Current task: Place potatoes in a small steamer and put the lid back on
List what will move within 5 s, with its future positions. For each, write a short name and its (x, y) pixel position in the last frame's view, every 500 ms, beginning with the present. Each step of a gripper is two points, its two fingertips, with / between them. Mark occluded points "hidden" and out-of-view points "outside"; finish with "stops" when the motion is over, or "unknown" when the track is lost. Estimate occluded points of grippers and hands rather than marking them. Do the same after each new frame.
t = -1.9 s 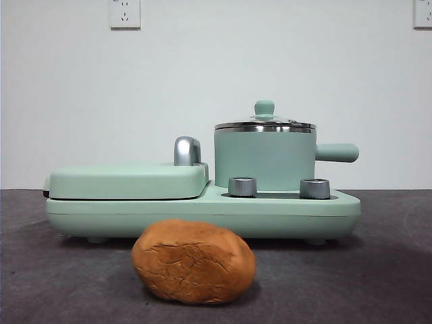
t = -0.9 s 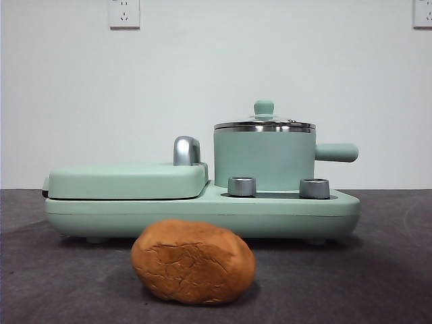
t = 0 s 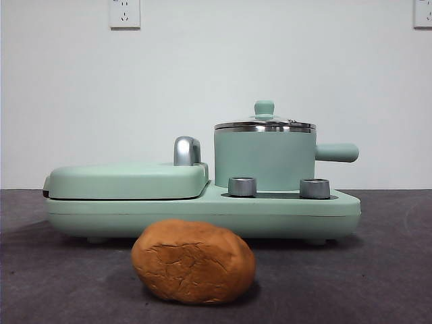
glass lid with green knob: (265, 119) (265, 119) (265, 119) (265, 119) (265, 119) (265, 119) (265, 119) (265, 118) (265, 118) (257, 104) (230, 53)
left gripper: outside outside (112, 4)/(134, 0) (202, 32)/(223, 22) (248, 62)/(268, 55) (259, 92)/(279, 89) (259, 109)/(279, 106) (264, 114)/(278, 112) (266, 115)/(278, 113) (258, 100)/(271, 97) (243, 51)/(255, 49)

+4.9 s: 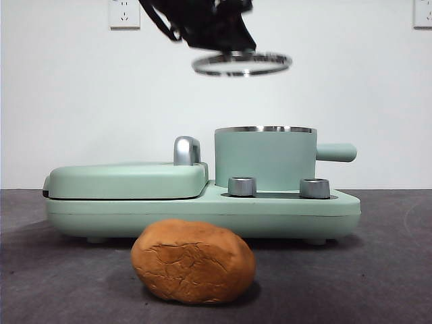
glass lid with green knob: (242, 60) (185, 23) (119, 1) (54, 5) (31, 4) (28, 2) stops
brown potato: (193, 261) (193, 261) (193, 261) (193, 261) (193, 261) (193, 261) (193, 261) (208, 251) (252, 102) (277, 48) (273, 89)
right gripper: outside outside outside outside (304, 80)/(322, 93) (225, 165)/(249, 164) (196, 235)/(221, 224) (219, 250)/(241, 234) (257, 94)/(289, 90) (275, 38)/(309, 39) (269, 85)/(296, 81)

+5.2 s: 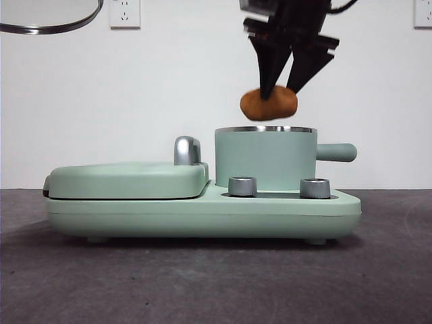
glass lid with green knob: (30, 0) (30, 0) (30, 0) (30, 0) (30, 1) (41, 6) (101, 11) (193, 43) (249, 70) (259, 104) (261, 111)
brown potato: (269, 103) (267, 130) (266, 138) hidden hidden hidden hidden hidden hidden hidden hidden
left gripper: outside outside outside outside outside outside outside (192, 30)/(209, 24) (248, 60)/(263, 56) (259, 97)/(272, 94) (263, 104)/(275, 102)
right gripper: (265, 100)/(290, 96) (263, 128)/(285, 124) (263, 118)/(285, 115) (263, 72)/(288, 75) outside outside outside outside outside outside outside

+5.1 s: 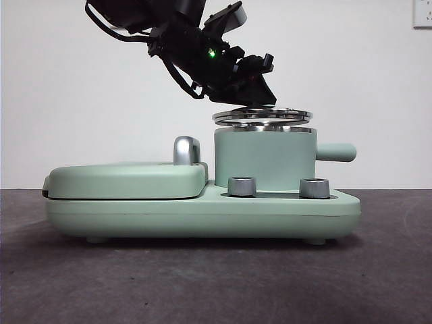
left gripper: (263, 106)/(275, 103) (266, 112)/(278, 110) (267, 113)/(279, 111) (268, 115)/(280, 113) (268, 115)/(280, 113) (258, 114)/(282, 112) (225, 70)/(249, 58) (155, 46)/(180, 27) (70, 45)/(98, 19) (17, 42)/(42, 14) (4, 43)/(20, 17)

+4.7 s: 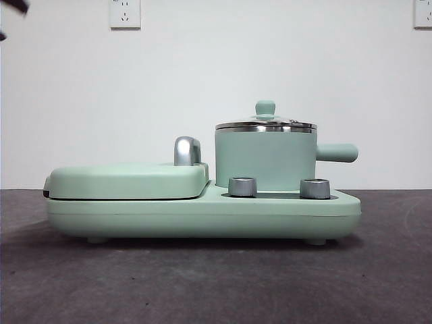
left gripper: (6, 38)/(28, 11) (3, 46)/(15, 21) (0, 53)/(4, 28) outside outside outside outside outside outside outside outside

